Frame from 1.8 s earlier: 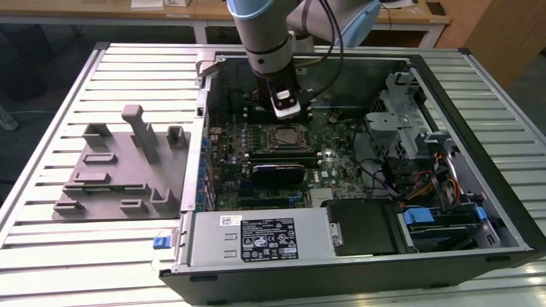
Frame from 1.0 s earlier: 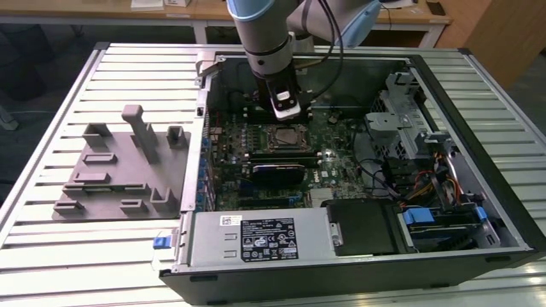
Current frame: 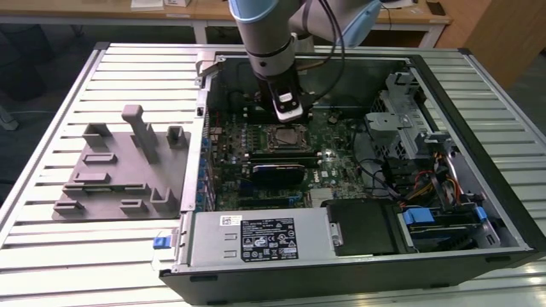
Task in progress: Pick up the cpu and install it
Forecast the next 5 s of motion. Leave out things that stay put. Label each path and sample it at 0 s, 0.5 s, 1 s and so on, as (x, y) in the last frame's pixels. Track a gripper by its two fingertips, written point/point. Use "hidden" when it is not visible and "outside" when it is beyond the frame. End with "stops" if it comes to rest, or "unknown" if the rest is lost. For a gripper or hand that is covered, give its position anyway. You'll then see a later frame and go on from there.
gripper: (290, 124)/(290, 124) (290, 124)/(290, 124) (291, 121)/(291, 121) (291, 116)/(291, 116) (292, 111)/(292, 110) (292, 110)/(292, 110) (289, 111)/(289, 111) (291, 114)/(291, 114) (292, 117)/(292, 117) (288, 119)/(288, 119) (285, 121)/(285, 121)

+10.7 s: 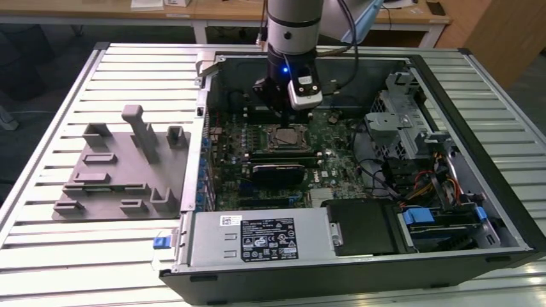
gripper: (286, 125)/(285, 125) (286, 124)/(286, 124) (286, 124)/(286, 124) (286, 126)/(286, 126) (286, 128)/(286, 128) (287, 131)/(286, 131) (287, 134)/(287, 134) stops

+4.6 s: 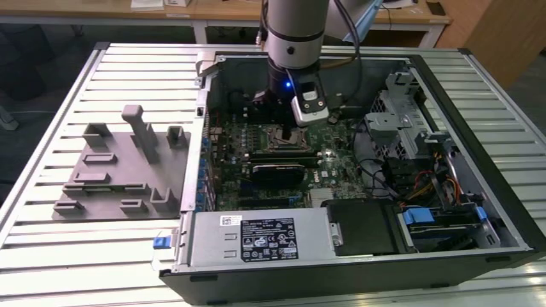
gripper: (287, 137)/(287, 137) (286, 138)/(286, 138) (286, 140)/(285, 140) (284, 143)/(284, 143) (281, 144)/(280, 144) (281, 144)/(280, 144) (280, 142)/(280, 142) (280, 143)/(280, 143) stops

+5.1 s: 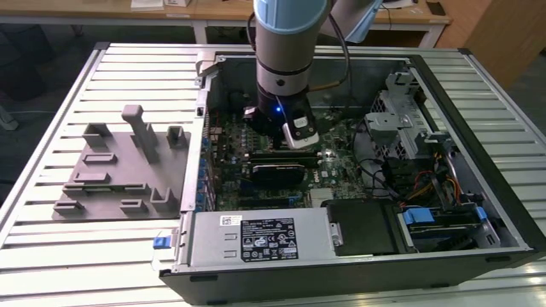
gripper: (277, 145)/(277, 145) (276, 147)/(275, 147) (273, 149)/(273, 149) (272, 147)/(272, 147) (272, 148)/(272, 148) (272, 147)/(271, 147) (271, 148)/(271, 148) (268, 148)/(268, 148) stops

